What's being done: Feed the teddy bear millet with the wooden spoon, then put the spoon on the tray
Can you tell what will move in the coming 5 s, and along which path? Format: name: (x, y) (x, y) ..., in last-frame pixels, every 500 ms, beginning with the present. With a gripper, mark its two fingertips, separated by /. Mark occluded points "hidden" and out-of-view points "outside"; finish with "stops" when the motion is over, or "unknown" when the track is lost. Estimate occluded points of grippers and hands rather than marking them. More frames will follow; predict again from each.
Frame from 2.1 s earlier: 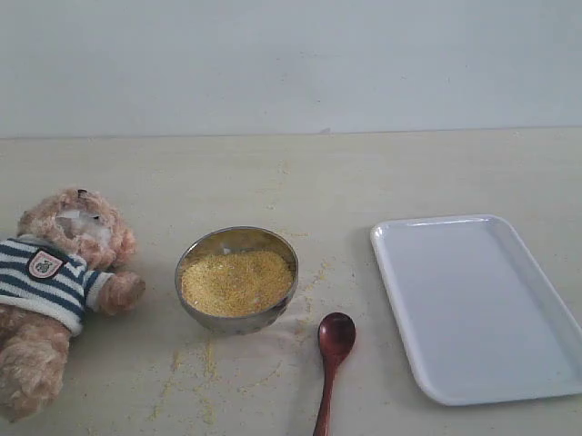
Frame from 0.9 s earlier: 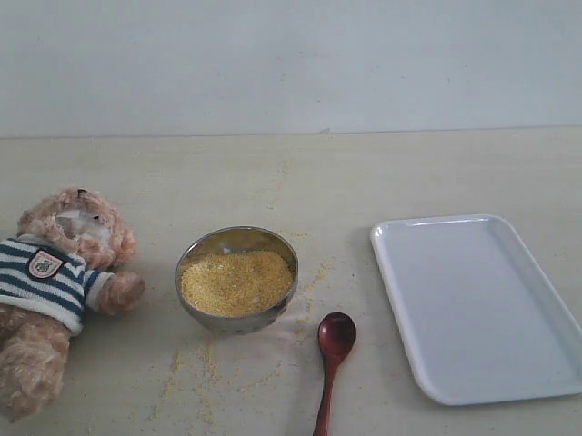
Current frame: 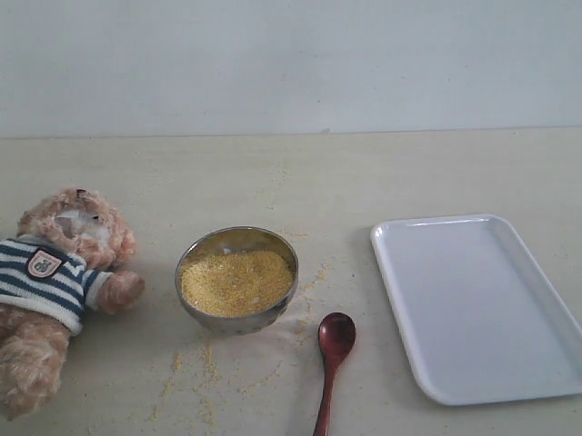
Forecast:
teddy bear in striped sweater: (47, 295) (47, 295) (55, 298) (60, 296) (59, 225) (68, 199) (85, 205) (93, 207) stops
robot's left gripper: outside outside (7, 300)/(49, 259) (43, 291)/(57, 277) (47, 212)/(48, 188) (83, 237)/(84, 211) (102, 209)/(104, 184) stops
robot's right gripper: outside outside outside outside outside outside outside outside outside outside (410, 252)/(412, 252)

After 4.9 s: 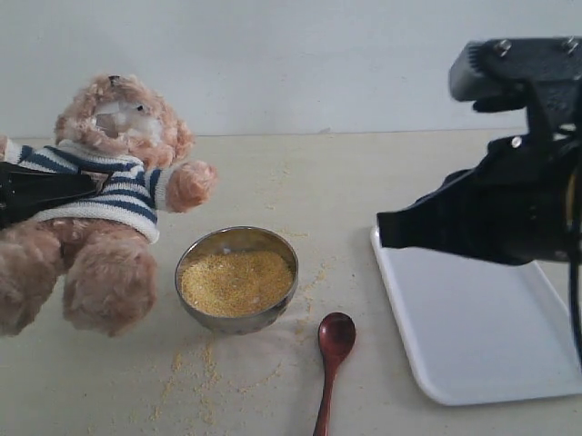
teddy bear in striped sweater: (93, 207) (89, 224) (87, 232) stops
dark red wooden spoon: (331, 372) (331, 372) (331, 372) (331, 372) (331, 372) hidden hidden hidden (405, 216) (414, 71) (351, 109)
robot's left gripper: (102, 209)/(104, 184) (92, 220)/(100, 199) (88, 225)/(98, 204) (88, 225)/(98, 205) (85, 228)/(96, 208) stops
robot's right gripper: (423, 214)/(425, 214) (341, 334)/(343, 333) (355, 337)/(361, 336) (321, 353)/(368, 336) (294, 396)/(343, 376) (292, 421)/(344, 401) (318, 419)/(335, 412) (359, 396)/(371, 391) (409, 278)/(423, 270) (454, 98)/(470, 82) (334, 139)/(335, 122)

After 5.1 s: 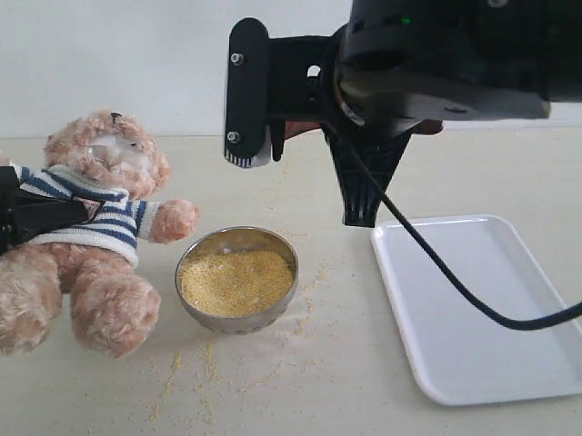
teddy bear in striped sweater: (85, 234) (81, 240) (78, 245) (78, 245) (78, 245) (78, 245) (78, 245) (78, 245) (79, 246) (81, 251) (83, 255)
dark red wooden spoon: (335, 127) (309, 176) (289, 225) (287, 265) hidden hidden hidden hidden (284, 274) (292, 279) (300, 284)
robot's left gripper: (83, 229)/(94, 209) (77, 234)/(90, 215) (72, 239)/(86, 220) (72, 239)/(86, 220) (72, 239)/(86, 220) (72, 239)/(86, 220) (72, 239)/(86, 220) (72, 239)/(86, 220) (72, 239)/(86, 220) (72, 239)/(86, 220) (77, 236)/(90, 216)
robot's right gripper: (352, 134)/(353, 119) (307, 175)/(307, 161) (303, 225)/(303, 212) (306, 273)/(305, 261) (307, 248)/(303, 236) (297, 266)/(294, 254) (298, 271)/(296, 259) (299, 276)/(298, 264) (297, 276)/(296, 264) (313, 285)/(315, 273) (317, 296)/(319, 284)

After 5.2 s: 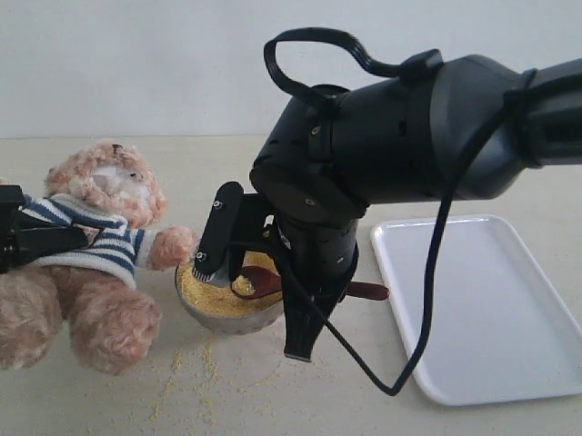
teddy bear in striped sweater: (85, 257) (82, 291) (81, 308) (82, 306) (84, 303) (85, 301) (86, 300) (95, 307) (87, 297) (80, 290) (80, 288)
dark red wooden spoon: (304, 286) (304, 260) (271, 209) (205, 181) (157, 199) (166, 205) (181, 196) hidden hidden hidden hidden
robot's left gripper: (81, 258)/(93, 236) (68, 277)/(84, 255) (70, 315)/(87, 291) (74, 306)/(89, 282) (78, 301)/(93, 278) (82, 299)/(96, 276) (83, 298)/(97, 275) (103, 304)/(112, 279) (97, 301)/(102, 274) (86, 295)/(90, 267) (85, 292)/(90, 265)
robot's right gripper: (316, 296)/(319, 284) (334, 272)/(337, 260) (275, 209)/(281, 197) (233, 201)/(240, 191) (176, 219)/(183, 208) (184, 216)/(186, 203) (208, 202)/(208, 189) (194, 188)/(192, 174) (210, 176)/(207, 163) (189, 167)/(183, 154) (195, 154)/(190, 140)

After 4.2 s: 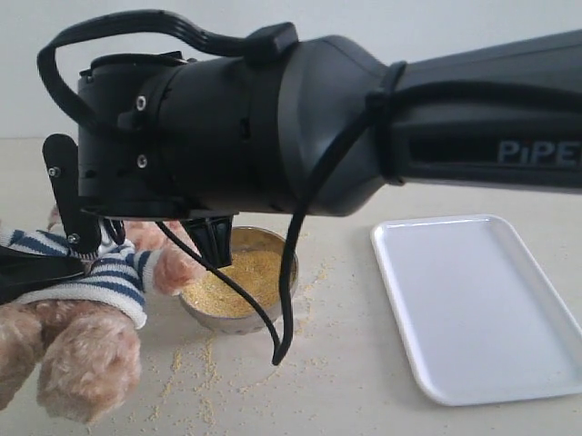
teddy bear in striped sweater: (80, 291) (80, 289) (80, 287) (80, 287) (81, 283) (79, 269) (77, 260) (75, 253) (75, 253) (75, 256) (75, 258)
dark red wooden spoon: hidden hidden hidden hidden (286, 172) (302, 226) (293, 248) (276, 258) (272, 269) (281, 267) (284, 259)
robot's left gripper: (86, 295)/(91, 268) (86, 295)/(91, 267) (85, 290)/(89, 263) (85, 289)/(89, 262) (84, 286)/(88, 261) (79, 272)/(83, 247) (75, 260)/(79, 235) (75, 260)/(79, 235) (75, 260)/(79, 235) (74, 262)/(78, 237) (72, 265)/(78, 240)
robot's right gripper: (209, 176)/(206, 162) (182, 154)/(176, 141) (194, 156)/(188, 142) (199, 157)/(193, 144) (279, 162)/(283, 149) (315, 246)/(317, 234) (299, 250)/(298, 238) (290, 265)/(289, 253) (282, 279)/(282, 267) (307, 272)/(307, 260) (306, 260)/(307, 248)

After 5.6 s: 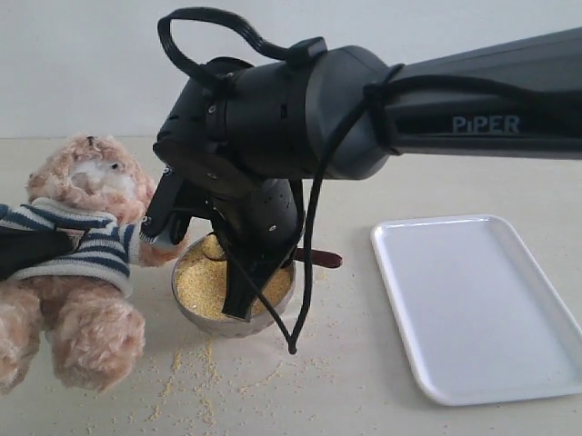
teddy bear in striped sweater: (75, 261) (75, 263) (80, 274) (78, 282) (78, 292) (78, 291) (78, 286) (77, 281) stops
dark red wooden spoon: (267, 253) (275, 265) (270, 280) (268, 248) (233, 188) (197, 160) (179, 173) (160, 186) (160, 175) hidden hidden
robot's left gripper: (72, 265)/(78, 241) (73, 265)/(79, 242) (81, 275)/(86, 252) (75, 283)/(83, 259) (76, 296)/(85, 271) (83, 312)/(90, 283) (85, 293)/(89, 264) (85, 290)/(89, 261) stops
robot's right gripper: (279, 263)/(283, 251) (284, 276)/(289, 264) (278, 290)/(285, 278) (281, 254)/(289, 244) (252, 207)/(259, 197) (216, 161)/(223, 150) (203, 176)/(208, 164) (181, 194)/(181, 181) (181, 170)/(179, 156) (189, 165)/(186, 151) (176, 143)/(171, 129)

